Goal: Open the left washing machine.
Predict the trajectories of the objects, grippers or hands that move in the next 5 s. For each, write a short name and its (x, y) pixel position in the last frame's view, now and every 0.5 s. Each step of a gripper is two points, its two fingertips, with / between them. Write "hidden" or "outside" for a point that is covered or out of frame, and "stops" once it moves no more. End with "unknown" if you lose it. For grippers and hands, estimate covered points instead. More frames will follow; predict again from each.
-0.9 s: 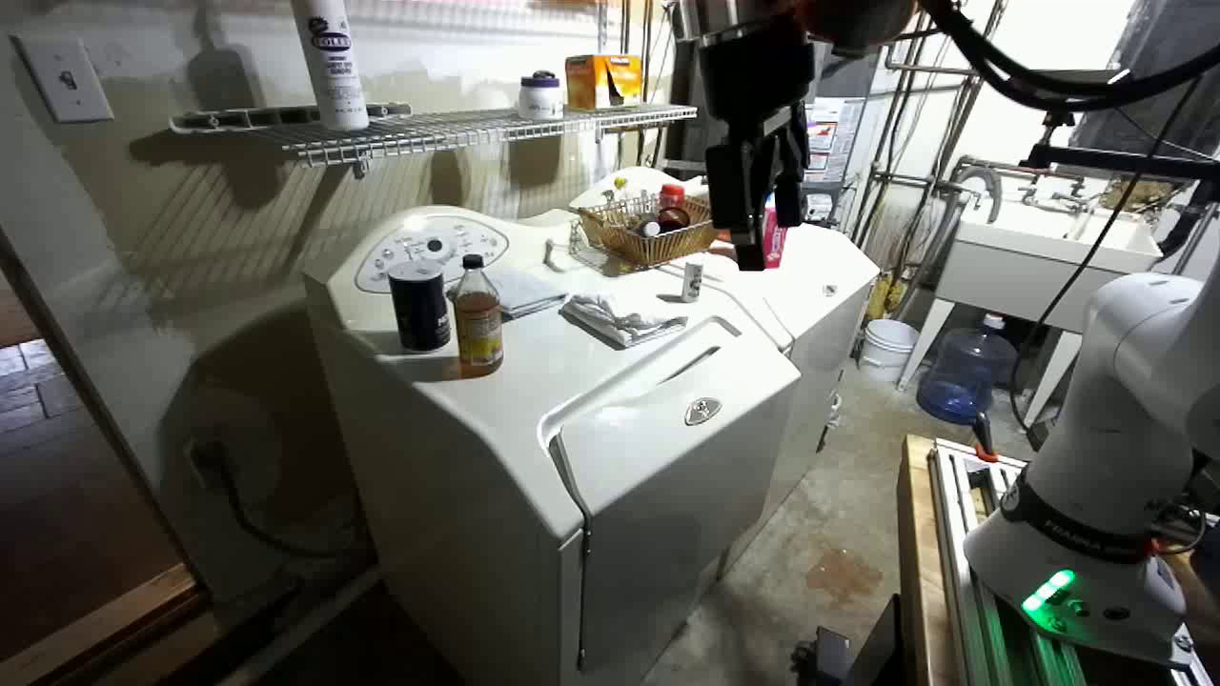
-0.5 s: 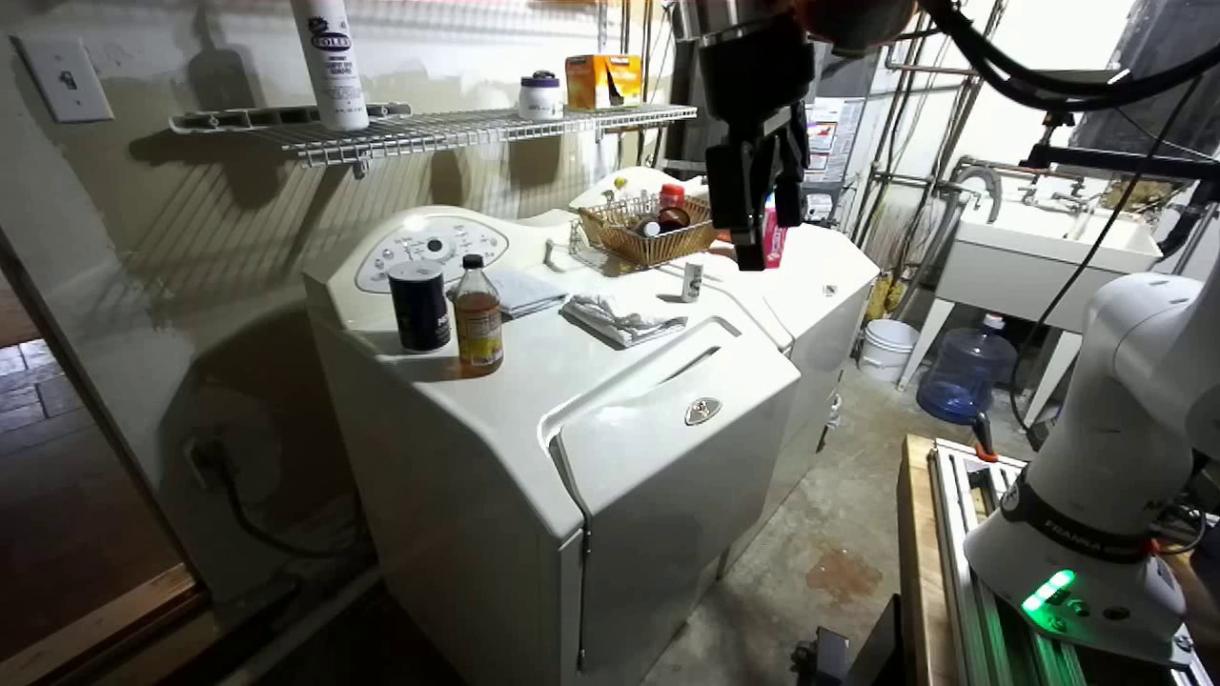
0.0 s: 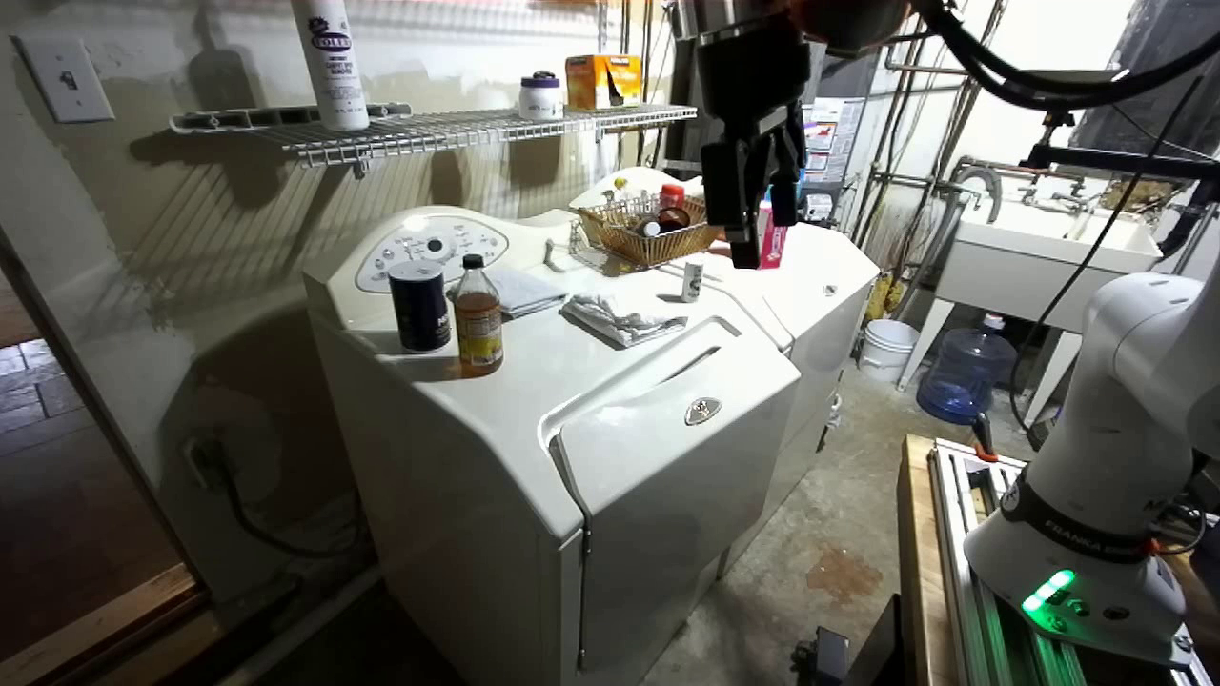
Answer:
white washing machine door: (675, 484) (675, 484) (675, 484) (675, 484) (675, 484) (675, 484) (675, 484) (675, 484) (675, 484) (681, 487) (698, 496)
gripper: (785, 223)/(748, 262) (736, 232)/(689, 250) (761, 274)/(721, 285) (797, 309)/(759, 320) (797, 307)/(758, 319) (772, 313)/(735, 323) (748, 317)/(713, 327) (738, 332)/(706, 342) (737, 337)/(707, 349) (745, 344)/(715, 356) (766, 358)/(735, 371)

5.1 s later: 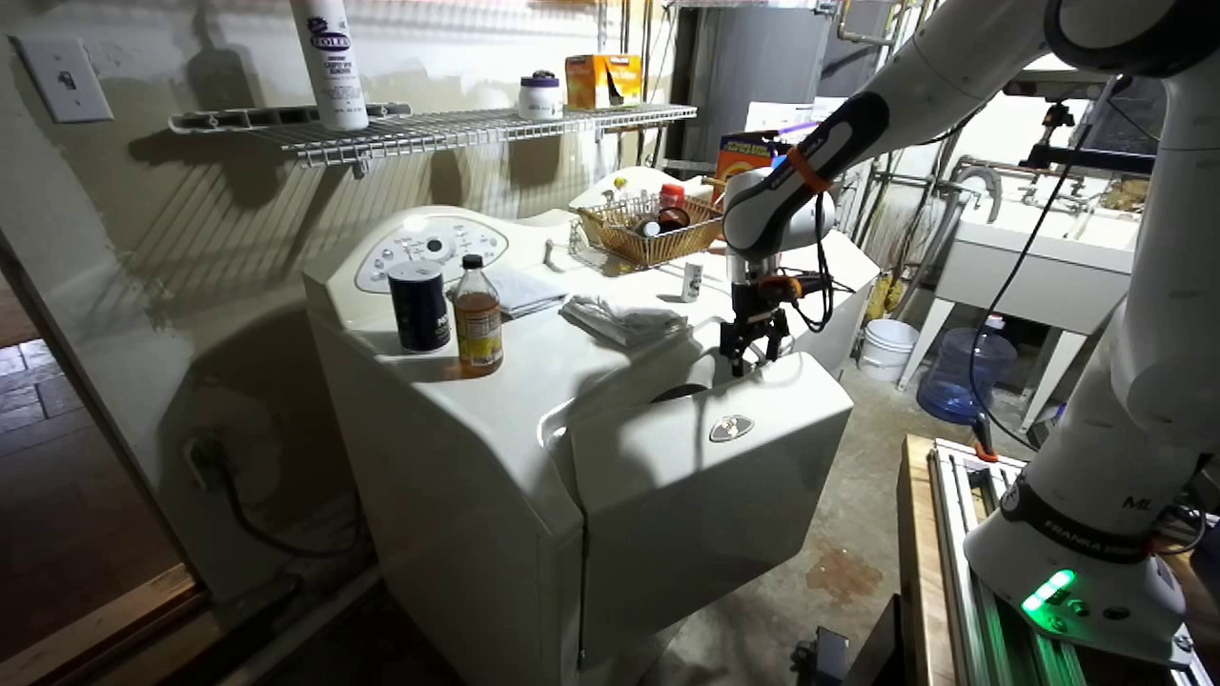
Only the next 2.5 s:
white washing machine door: (703, 499) (716, 509) (729, 518) stops
gripper: (772, 362)/(740, 375) (779, 369)/(745, 380) (769, 363)/(736, 374) (750, 354)/(718, 365) (747, 313)/(718, 324) (757, 246)/(730, 253)

